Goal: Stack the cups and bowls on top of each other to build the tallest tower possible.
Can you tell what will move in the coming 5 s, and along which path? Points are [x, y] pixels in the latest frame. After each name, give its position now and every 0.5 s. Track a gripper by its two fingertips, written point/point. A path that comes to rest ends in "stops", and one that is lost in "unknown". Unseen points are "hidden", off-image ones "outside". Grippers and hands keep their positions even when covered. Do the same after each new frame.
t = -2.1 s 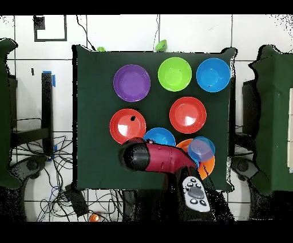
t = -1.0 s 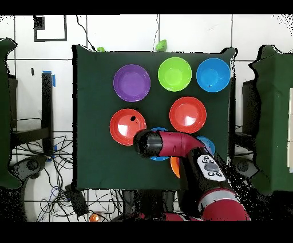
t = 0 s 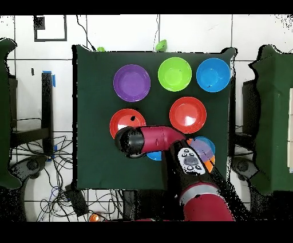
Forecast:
blue bowl: [160, 144] [161, 143] [161, 143] [161, 143] [161, 143] [163, 141] [166, 138] [167, 135] [165, 134] stops
gripper: [130, 142]/[138, 140] [133, 149]/[141, 147] [136, 151]/[144, 148] [136, 155]/[144, 152] [137, 155]/[145, 153] [138, 154]/[146, 151] [141, 148]/[149, 146] [142, 144]/[150, 142] [144, 142]/[153, 140] [147, 140]/[156, 138] [148, 140]/[157, 138]

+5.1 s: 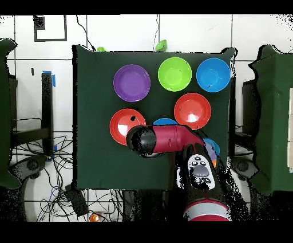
blue bowl: [165, 134] [165, 134] [165, 135] [163, 137] [162, 142] [165, 144] [166, 141] [164, 133] [163, 131] [165, 132] [175, 135]
gripper: [148, 141]/[157, 139] [149, 145]/[157, 143] [149, 149]/[158, 147] [147, 149]/[155, 147] [147, 150]/[155, 148] [150, 149]/[152, 148] [150, 147]/[151, 146] [150, 140]/[150, 140] [148, 138]/[148, 138] [150, 141]/[150, 141] [158, 142]/[158, 142]

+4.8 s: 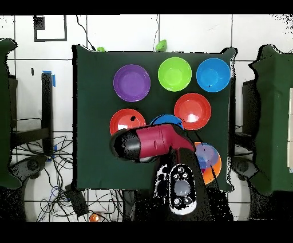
blue bowl: [168, 133] [186, 138] [212, 157] [207, 169] [200, 175] [196, 178] [197, 179] [197, 179] [199, 177] [202, 175] [203, 174]
gripper: [152, 142]/[152, 142] [170, 147]/[170, 147] [196, 165]/[196, 165] [192, 179]/[192, 179] [181, 180]/[181, 180] [178, 184]/[178, 184] [180, 185]/[180, 185] [180, 185]/[180, 185] [181, 185]/[181, 185] [186, 182]/[186, 182] [188, 181]/[188, 181]

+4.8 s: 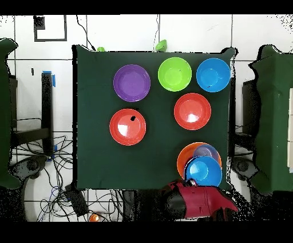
gripper: [187, 182]/[187, 182] [186, 182]/[192, 180] [183, 179]/[192, 177] [184, 178]/[193, 175] [185, 176]/[194, 174] [182, 177]/[192, 176] [164, 175]/[175, 174] [142, 166]/[152, 164] [136, 161]/[146, 159] [136, 156]/[146, 154] [138, 146]/[147, 145]

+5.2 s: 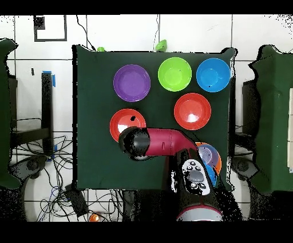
red bowl: [128, 127] [128, 127] [128, 127] [128, 127] [130, 128] [131, 130] [131, 131] [130, 131] [130, 131] [127, 128] [122, 125]
gripper: [138, 143]/[147, 142] [136, 138]/[145, 137] [135, 135]/[143, 134] [136, 135]/[145, 134] [138, 135]/[146, 133] [144, 134]/[144, 134] [145, 135]/[145, 135] [142, 135]/[148, 134] [141, 135]/[149, 134] [140, 133]/[148, 132] [134, 131]/[142, 130]

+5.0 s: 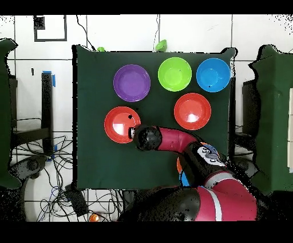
red bowl: [122, 125] [119, 124] [116, 124] [112, 130] [116, 129] [131, 143] [137, 167] [152, 174] [173, 172] [186, 178] [189, 181]
gripper: [134, 131]/[142, 130] [127, 131]/[135, 130] [125, 135]/[132, 134] [128, 131]/[130, 130] [133, 131]/[134, 131] [148, 145]/[148, 145] [157, 173]/[157, 173] [166, 180]/[166, 180] [194, 176]/[194, 176] [207, 179]/[207, 179] [209, 179]/[209, 179]

